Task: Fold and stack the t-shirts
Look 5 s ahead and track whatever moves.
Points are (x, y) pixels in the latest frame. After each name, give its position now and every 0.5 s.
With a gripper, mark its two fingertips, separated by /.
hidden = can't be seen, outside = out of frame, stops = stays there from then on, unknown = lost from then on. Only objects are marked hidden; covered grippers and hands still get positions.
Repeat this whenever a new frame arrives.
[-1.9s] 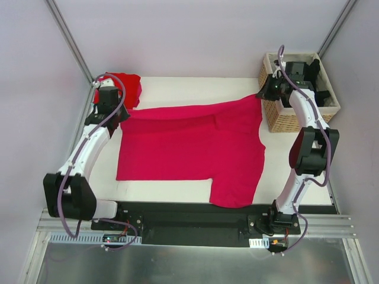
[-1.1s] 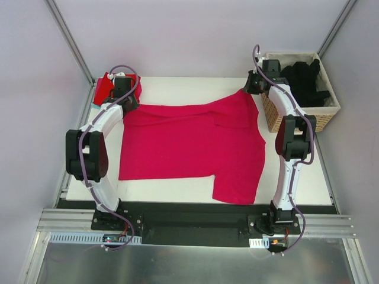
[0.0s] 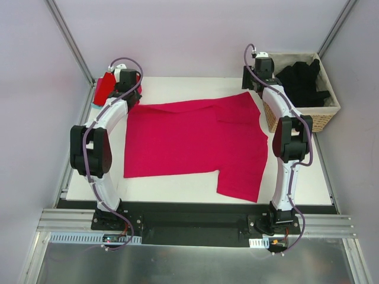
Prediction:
magenta t-shirt: (203, 143) (203, 143) (203, 143) (203, 143) (203, 143) (203, 143) (203, 143) (203, 143) (203, 143) (200, 146) (188, 154)
robot's left gripper: (129, 97)/(133, 95) (125, 91)/(130, 89) (138, 150)/(141, 149) (139, 157)/(139, 157) (140, 163)/(140, 163) (140, 164)/(141, 163) (129, 171)/(130, 171) (133, 162)/(133, 162) (136, 174)/(137, 174) (131, 182)/(131, 182) (109, 192)/(109, 191)
robot's right gripper: (246, 84)/(257, 84) (244, 77)/(255, 77) (243, 142)/(245, 143) (236, 156)/(236, 156) (238, 165)/(238, 165) (238, 167)/(238, 167) (239, 169)/(239, 169) (235, 164)/(235, 164) (230, 160)/(230, 160) (229, 152)/(229, 152) (234, 150)/(234, 150)

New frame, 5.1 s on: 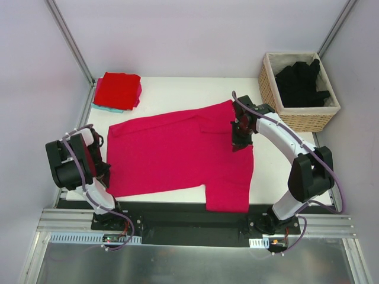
magenta t-shirt: (187, 156) (187, 156) (187, 156) (187, 156) (187, 156) (187, 156) (187, 156) (187, 156) (187, 155) (189, 149) (191, 146)
robot's left gripper: (105, 189)/(106, 189) (99, 154)/(104, 149) (110, 143)/(115, 139) (116, 137)/(120, 132) (117, 137)/(121, 132) (118, 137)/(121, 132) (118, 137)/(121, 132) (119, 137)/(122, 132) (119, 137)/(122, 132) (122, 140)/(124, 136) (131, 142)/(133, 138)
robot's right gripper: (234, 150)/(234, 150) (236, 148)/(236, 148) (237, 126)/(242, 127) (234, 126)/(239, 128) (231, 129)/(236, 130) (232, 131)/(236, 132) (233, 131)/(237, 131) (233, 132)/(233, 132) (228, 113)/(228, 113) (223, 87)/(223, 87) (220, 50)/(233, 54)

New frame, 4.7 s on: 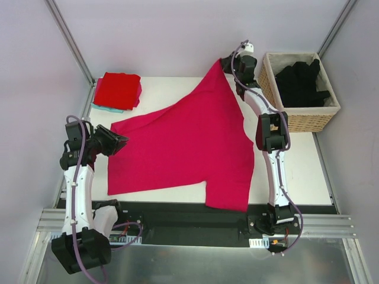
magenta t-shirt: (190, 147) (191, 146) (192, 146) (192, 146) (194, 150) (197, 154) stops
robot's left gripper: (125, 142)/(127, 138) (137, 143)/(140, 139) (137, 130)/(140, 127) (140, 132)/(143, 129) (141, 136)/(145, 133) (141, 135)/(144, 132) (139, 137)/(143, 134) (132, 124)/(138, 120) (132, 126)/(138, 122) (129, 129)/(135, 125) (129, 128)/(135, 125)
robot's right gripper: (222, 60)/(222, 60) (220, 64)/(232, 69) (224, 95)/(238, 98) (239, 150)/(240, 150) (242, 155)/(242, 155) (249, 183)/(249, 183) (256, 151)/(256, 151) (253, 145)/(260, 146) (258, 146)/(265, 147) (261, 147)/(268, 148) (263, 148)/(269, 149)

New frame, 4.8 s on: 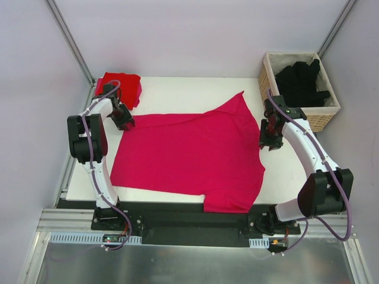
robot's left gripper: (129, 129)/(134, 126) (131, 124)/(135, 121) (135, 122)/(135, 121) (135, 103)/(135, 102) (132, 109)/(133, 108) (131, 102)/(134, 97) (132, 83)/(135, 78) (133, 103)/(137, 98) (131, 104)/(135, 99) stops
robot's right gripper: (263, 148)/(269, 149) (262, 148)/(268, 149) (262, 147)/(267, 148) (262, 148)/(267, 149) (264, 148)/(267, 149) (260, 148)/(271, 148) (242, 123)/(250, 125) (228, 116)/(234, 119) (226, 107)/(231, 109) (231, 111)/(238, 112) (231, 111)/(238, 112)

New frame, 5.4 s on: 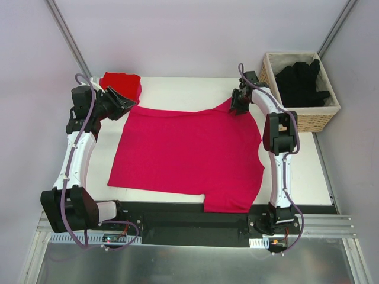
robot's left gripper: (130, 107)/(135, 102) (130, 109)/(134, 104) (129, 112)/(133, 108) (125, 117)/(130, 113) (126, 122)/(131, 117) stops
robot's right gripper: (230, 112)/(236, 114) (234, 112)/(234, 112) (226, 101)/(226, 101) (214, 85)/(215, 86) (234, 94)/(237, 95) (234, 114)/(239, 115) (230, 114)/(235, 115) (230, 108)/(234, 110) (231, 110)/(232, 110) (226, 104)/(226, 104) (217, 84)/(217, 84)

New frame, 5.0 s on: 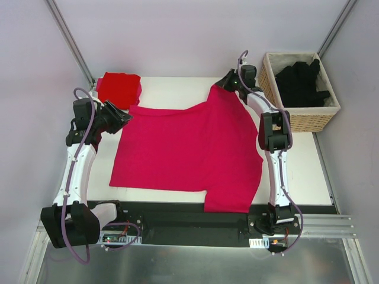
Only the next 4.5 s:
robot's left gripper: (127, 121)/(131, 116) (126, 121)/(131, 116) (127, 121)/(131, 116) (128, 123)/(133, 119) (128, 125)/(133, 121) (126, 123)/(131, 119) (123, 122)/(130, 118) (128, 119)/(134, 115) (130, 111)/(135, 107) (130, 114)/(135, 110)
robot's right gripper: (217, 84)/(217, 84) (210, 87)/(220, 93) (225, 92)/(240, 93) (241, 134)/(241, 134) (246, 139)/(246, 139) (253, 128)/(253, 128) (257, 128)/(257, 128) (256, 118)/(266, 119) (260, 117)/(270, 118) (263, 116)/(272, 117)

